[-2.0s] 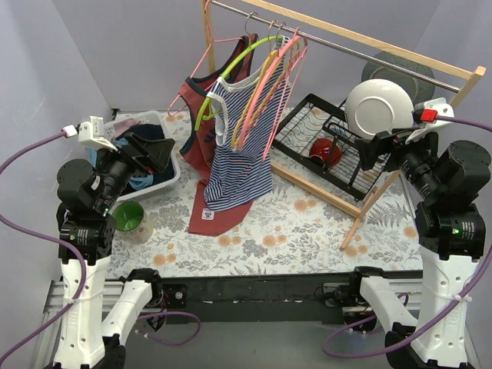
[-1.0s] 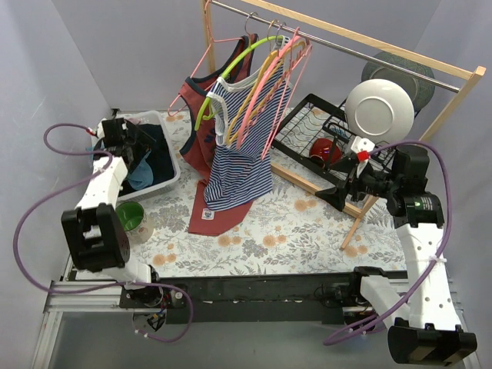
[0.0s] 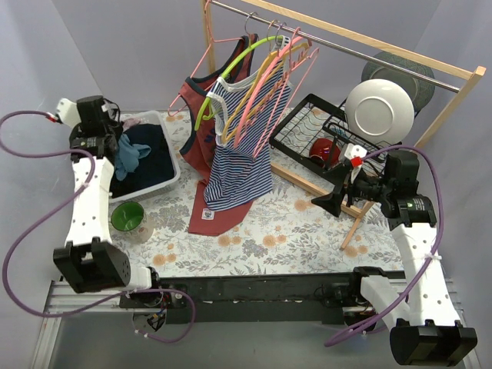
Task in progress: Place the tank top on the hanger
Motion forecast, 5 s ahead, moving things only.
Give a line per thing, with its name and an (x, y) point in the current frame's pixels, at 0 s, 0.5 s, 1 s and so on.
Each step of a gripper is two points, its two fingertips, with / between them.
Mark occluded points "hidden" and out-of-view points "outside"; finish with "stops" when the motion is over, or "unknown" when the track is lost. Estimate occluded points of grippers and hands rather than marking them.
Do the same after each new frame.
teal blue tank top: (123, 154) (127, 130) (158, 144) (207, 183) (253, 221) (262, 229) (261, 229) (260, 227) (261, 224) (266, 223) (270, 222)
robot's left gripper: (113, 130)/(113, 128) (94, 71)/(95, 70) (148, 84)/(148, 84) (204, 132)/(204, 133) (268, 198)/(269, 198) (230, 205)/(249, 199) (213, 234)/(232, 224) (217, 244)/(231, 237) (228, 251)/(239, 248) (238, 246)/(246, 245) (238, 243)/(249, 243)
robot's right gripper: (311, 199)/(322, 175) (313, 198)/(324, 172) (313, 200)/(324, 173) (311, 209)/(317, 180) (305, 223)/(309, 195) (289, 260)/(279, 234) (267, 270)/(259, 260) (260, 263)/(255, 257) (274, 233)/(274, 233) (306, 211)/(306, 211) (308, 206)/(308, 206)

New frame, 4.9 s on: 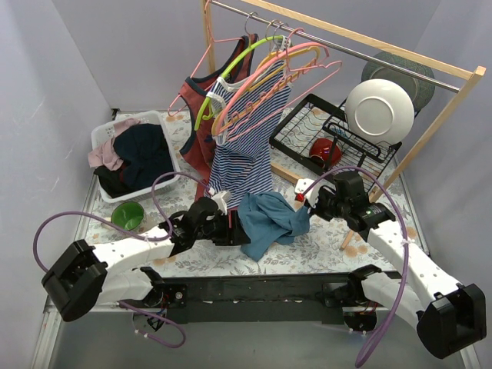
teal blue tank top: (270, 222) (268, 222) (271, 190) (270, 210) (264, 236) stops
robot's left gripper: (239, 241)/(250, 241) (244, 242)/(245, 243) (223, 163)/(224, 164) (229, 179)/(230, 180) (225, 225)/(226, 225) (226, 193)/(247, 199) (254, 99)/(281, 111) (259, 98)/(283, 107) (255, 94)/(276, 103) (264, 99)/(274, 104) (271, 102)/(273, 103)
robot's right gripper: (308, 205)/(308, 205) (305, 207)/(305, 207) (322, 136)/(322, 136) (311, 156)/(311, 156) (300, 201)/(300, 201) (292, 201)/(300, 179) (296, 212)/(301, 190) stops

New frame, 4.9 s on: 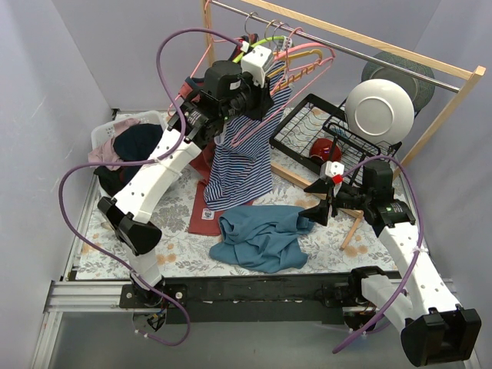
thin pink wire hanger: (286, 90) (290, 85) (283, 95) (283, 99) (281, 96) (282, 96) (268, 140) (257, 203) (260, 216) (273, 210) (296, 206)
wooden clothes rack: (334, 109) (334, 109) (333, 111) (331, 113) (329, 116) stops
robot's left gripper: (270, 101)/(273, 103) (274, 100)/(276, 101) (269, 103)/(271, 104) (272, 104)/(274, 105) (265, 107)/(267, 108) (268, 102)/(269, 103) (248, 144)/(249, 145) (242, 211)/(242, 212) (244, 216)/(244, 218) (240, 213)/(247, 222) (222, 221)/(240, 226)
robot's right gripper: (298, 212)/(303, 190) (299, 211)/(304, 190) (300, 211)/(305, 190) (300, 212)/(305, 190) (299, 212)/(304, 190) (300, 213)/(305, 191) (307, 216)/(307, 189) (303, 210)/(301, 181) (284, 219)/(280, 201) (287, 209)/(287, 209) (320, 204)/(320, 204)

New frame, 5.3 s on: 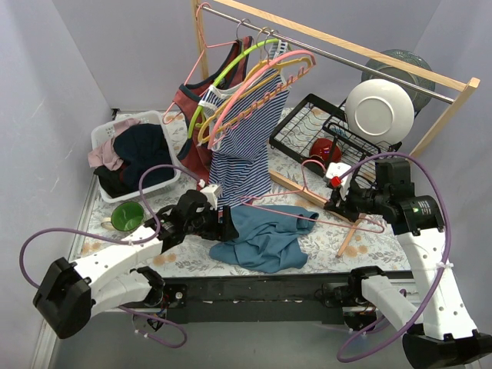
thin pink wire hanger: (310, 204) (310, 207) (311, 216) (309, 219) (303, 217) (305, 209) (304, 210) (292, 211) (287, 203) (277, 210) (271, 213)
robot's left gripper: (222, 232)/(238, 235) (233, 231)/(238, 233) (229, 219)/(230, 219) (228, 214)/(229, 214) (229, 209)/(229, 208) (228, 208)/(229, 208) (224, 208)/(224, 207) (226, 206)/(227, 205) (223, 205)/(223, 204) (224, 207)/(226, 202) (205, 192)/(220, 191)
robot's right gripper: (324, 205)/(324, 205) (324, 207)/(324, 207) (325, 217)/(325, 217) (326, 219)/(326, 219) (320, 216)/(320, 216) (321, 206)/(321, 206) (322, 208)/(322, 208) (305, 211)/(305, 211) (302, 201)/(302, 201) (287, 212)/(287, 212) (286, 212)/(286, 212)

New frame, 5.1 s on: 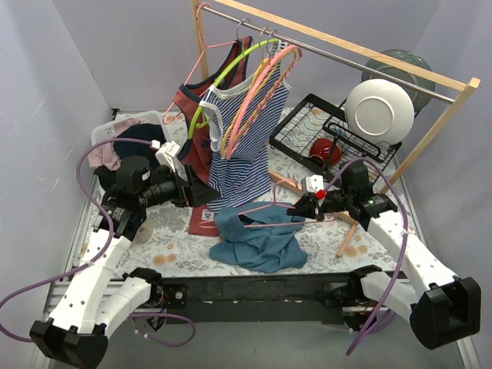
teal blue tank top: (258, 238) (258, 239) (259, 240) (259, 241) (259, 240) (258, 240) (259, 236) (262, 230) stops
thin pink wire hanger: (271, 213) (262, 217) (260, 219) (242, 215) (237, 211) (235, 209) (231, 209) (233, 209) (237, 210) (239, 207) (241, 203)
robot's left gripper: (205, 193)/(221, 194) (219, 209)/(230, 226) (244, 230)/(244, 231) (234, 233)/(235, 233) (232, 229)/(233, 229) (230, 227)/(231, 228) (225, 229)/(226, 229) (225, 231)/(226, 231) (228, 231)/(229, 232) (229, 224)/(230, 224) (233, 224)/(235, 224)
robot's right gripper: (286, 212)/(286, 212) (279, 213)/(279, 213) (276, 213)/(276, 213) (290, 198)/(294, 175) (288, 229)/(294, 217) (282, 227)/(285, 223) (293, 189)/(293, 189) (299, 162)/(299, 162) (298, 155)/(298, 155) (290, 163)/(290, 163) (285, 163)/(285, 163)

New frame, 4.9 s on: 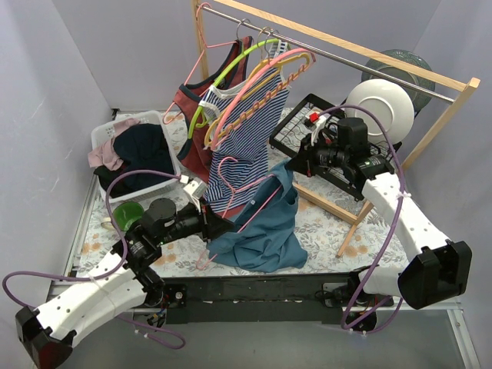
teal blue tank top: (263, 228) (262, 229) (260, 231) (254, 229) (234, 225) (210, 216) (201, 203) (187, 180) (164, 147) (169, 153) (184, 169)
thin pink wire hanger: (241, 203) (242, 201) (241, 207) (226, 205) (197, 201) (171, 188) (163, 167) (148, 141) (122, 116) (142, 125) (169, 138)
robot's left gripper: (233, 223)/(234, 224) (235, 221)/(236, 222) (233, 229)/(234, 229) (222, 223)/(223, 223) (199, 221)/(201, 221) (168, 200)/(170, 200) (168, 187)/(170, 188) (145, 156)/(148, 156) (116, 140)/(119, 140) (145, 149)/(147, 150) (165, 153)/(167, 154)
robot's right gripper: (285, 165)/(285, 165) (283, 181)/(284, 181) (291, 187)/(296, 173) (290, 211)/(289, 189) (289, 208)/(289, 186) stops

